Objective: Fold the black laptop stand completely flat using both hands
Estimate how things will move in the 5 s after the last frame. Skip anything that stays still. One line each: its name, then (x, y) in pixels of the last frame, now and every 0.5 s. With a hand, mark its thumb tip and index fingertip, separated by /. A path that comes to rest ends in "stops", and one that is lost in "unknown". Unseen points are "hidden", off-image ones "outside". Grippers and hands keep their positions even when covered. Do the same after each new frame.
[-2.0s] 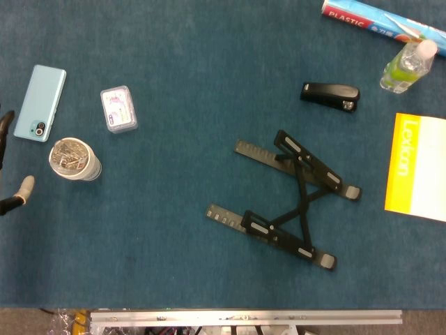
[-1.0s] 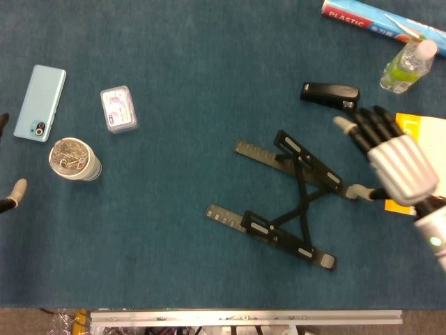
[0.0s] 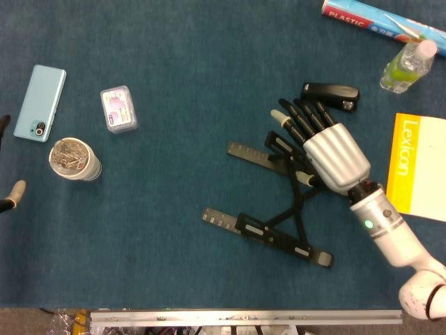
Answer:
black laptop stand: (280, 200) (269, 176) (260, 160) (260, 160) (260, 160) (260, 160) (282, 130) (294, 115) stops
black stapler: (330, 96) (330, 96) (330, 96) (330, 96) (330, 96) (330, 96) (332, 82) (332, 68) stops
right robot hand: (298, 174)/(273, 112) (278, 147)/(253, 84) (269, 137)/(244, 72) (277, 158)/(253, 92) (260, 203)/(230, 138) (252, 212)/(210, 163) (283, 174)/(249, 120) (293, 164)/(266, 102) (277, 187)/(255, 116) (280, 164)/(268, 85) (294, 118)/(303, 37)

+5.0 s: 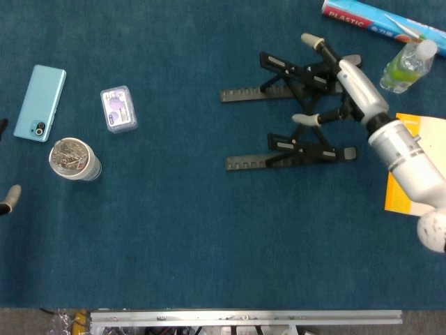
black laptop stand: (293, 116) (288, 119) (259, 132) (232, 142) (232, 142) (232, 142) (233, 142) (237, 138) (245, 134) (248, 131) (248, 131)
left robot hand: (17, 187)/(6, 121) (13, 188)/(2, 121) (8, 188)/(0, 122) outside (0, 190)/(0, 124) outside outside (1, 188)/(0, 123) (6, 188)/(0, 122) stops
right robot hand: (294, 118)/(303, 37) (274, 122)/(281, 49) (233, 136)/(233, 62) (204, 158)/(192, 82) (225, 197)/(197, 115) (223, 215)/(185, 148) (228, 191)/(188, 138) (249, 165)/(214, 107) (290, 142)/(268, 82) (315, 138)/(303, 73) (320, 149)/(310, 83)

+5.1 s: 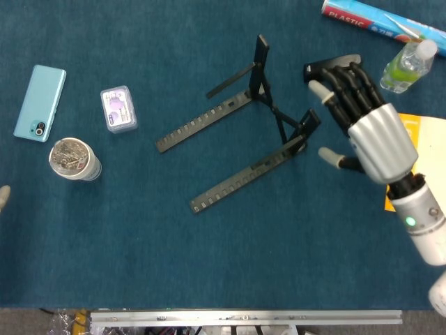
black laptop stand: (248, 131) (248, 131) (248, 131) (251, 131) (254, 131) stops
right robot hand: (321, 151)/(311, 84) (282, 205)/(257, 133) (266, 219)/(236, 148) (273, 214)/(248, 144) (252, 211)/(229, 139) (215, 195)/(193, 120) (202, 173)/(186, 97) (204, 153)/(195, 78) (220, 146)/(217, 75) (215, 162)/(207, 89) (233, 190)/(209, 109)

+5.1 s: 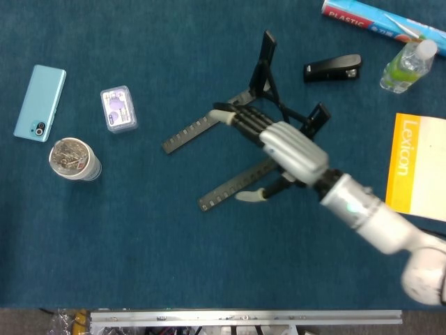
black laptop stand: (255, 128) (255, 128) (255, 128) (240, 138) (236, 144) stops
left robot hand: outside (1, 193)/(0, 125) (3, 193)/(0, 126) outside (12, 186)/(3, 120) (68, 204)/(79, 140) (109, 221)/(133, 163) (132, 228)/(160, 173) (108, 222)/(132, 164) (94, 219)/(113, 159) (88, 217)/(106, 158)
right robot hand: (238, 196)/(211, 114) (305, 177)/(293, 88) (311, 188)/(301, 100) (279, 232)/(251, 147) (275, 220)/(249, 137) (268, 191)/(244, 112) (260, 173)/(237, 96) (267, 165)/(243, 93) (318, 179)/(288, 114) (335, 188)/(307, 125) (333, 186)/(309, 123)

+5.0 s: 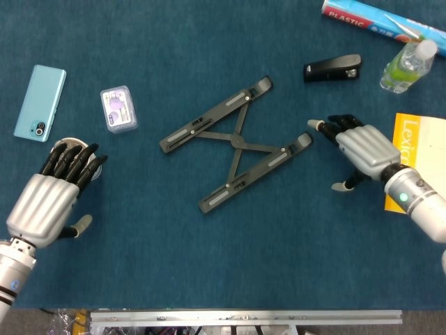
black laptop stand: (236, 144) (229, 145) (207, 158) (203, 161) stops
left robot hand: (88, 217)/(106, 158) (84, 216)/(100, 156) (83, 214)/(99, 153) (101, 217)/(123, 157) (131, 225)/(157, 167) (161, 230)/(187, 173) (177, 223)/(201, 170) (175, 214)/(196, 160) (171, 209)/(188, 153) (176, 211)/(187, 153) (178, 214)/(186, 157)
right robot hand: (333, 186)/(309, 123) (323, 196)/(296, 134) (303, 217)/(269, 155) (285, 201)/(254, 136) (252, 172)/(228, 106) (224, 169)/(206, 105) (204, 165)/(196, 107) (204, 162)/(198, 107) (212, 164)/(205, 106) (212, 167)/(203, 110) (212, 168)/(203, 110)

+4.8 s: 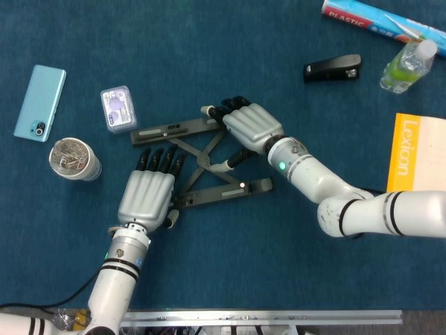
black laptop stand: (203, 161) (203, 163) (203, 163) (203, 164) (204, 169) (206, 173) (208, 180) (209, 180) (208, 178) (208, 178) (208, 183)
left robot hand: (176, 212)/(184, 154) (181, 217)/(188, 161) (187, 216)/(193, 160) (191, 211)/(196, 154) (195, 211)/(200, 155) (196, 210)/(200, 155) (196, 209)/(201, 151) (196, 208)/(201, 151) (194, 206)/(199, 149) stops
right robot hand: (212, 167)/(203, 110) (212, 170)/(202, 111) (213, 170)/(203, 111) (213, 173)/(203, 114) (218, 180)/(206, 121) (222, 188)/(210, 129) (229, 204)/(214, 145) (234, 210)/(217, 150) (232, 205)/(214, 146) (233, 203)/(217, 144) (235, 213)/(217, 154)

